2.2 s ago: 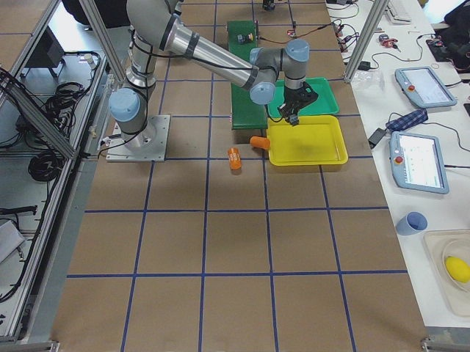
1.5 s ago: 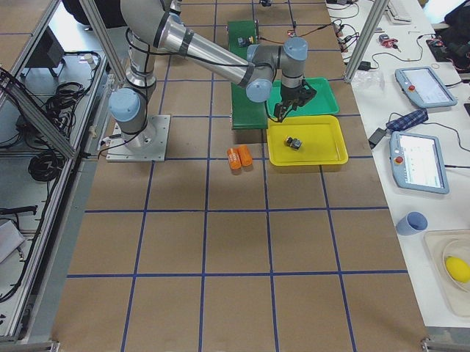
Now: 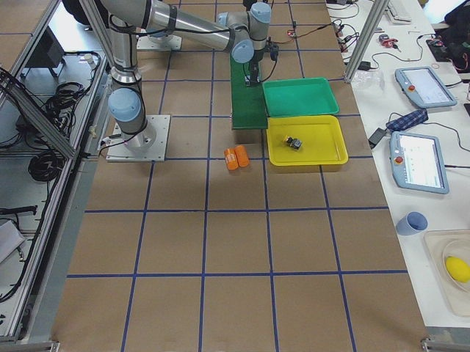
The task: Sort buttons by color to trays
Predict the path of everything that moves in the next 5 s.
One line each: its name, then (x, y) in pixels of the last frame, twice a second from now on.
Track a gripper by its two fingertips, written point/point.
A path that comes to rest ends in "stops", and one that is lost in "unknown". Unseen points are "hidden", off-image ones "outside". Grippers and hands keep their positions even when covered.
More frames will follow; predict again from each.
green-capped push button: (252, 80) (252, 83) (260, 81) (270, 79) (277, 83) (283, 92) (289, 98) stops
yellow-capped push button: hidden hidden hidden (247, 58) (247, 60) (247, 62) (248, 64) (248, 67) (248, 70) (249, 72) (249, 74)
robot's left gripper: (249, 27)/(248, 30) (245, 22)/(243, 29) (247, 7)/(246, 14) outside stops
robot's right gripper: (251, 71)/(252, 84) (250, 77)/(252, 90) (251, 83)/(252, 90) (260, 76)/(260, 82) (284, 86)/(285, 91) (287, 89)/(288, 95) (284, 76)/(287, 88) (267, 60)/(270, 73) (257, 59)/(259, 71) (252, 65)/(253, 76) (249, 71)/(250, 81)

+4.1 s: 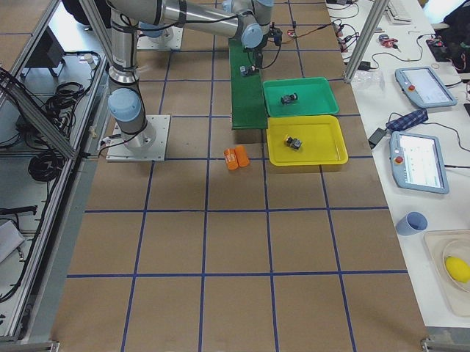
yellow-capped push button: (248, 71) (249, 73) (249, 74) (254, 79) (270, 92) (287, 105) (296, 117) (298, 127) (299, 131) stops
robot's right gripper: (256, 60)/(257, 72) (251, 66)/(252, 78) (248, 73)/(249, 81) (251, 75)/(251, 80) (268, 84)/(268, 90) (289, 106)/(288, 113) (299, 116)/(298, 122) (304, 109)/(302, 123) (289, 80)/(287, 95) (268, 62)/(268, 76) (260, 61)/(261, 74)

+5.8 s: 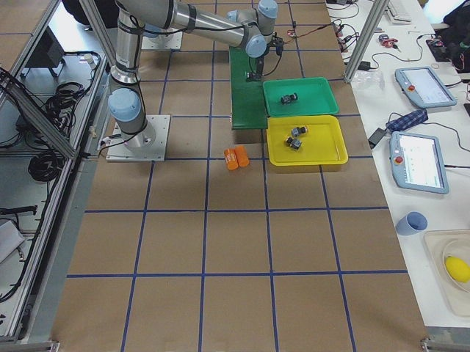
green-capped push button: (253, 76) (252, 77) (251, 78) (264, 79) (282, 80) (291, 84) (293, 89) stops
robot's right gripper: (257, 66)/(257, 78) (258, 73)/(258, 84) (254, 77)/(253, 82) (265, 72)/(264, 77) (287, 77)/(287, 83) (297, 79)/(297, 85) (297, 71)/(297, 85) (278, 56)/(277, 71) (258, 50)/(257, 64) (251, 56)/(249, 69) (249, 52)/(247, 66)

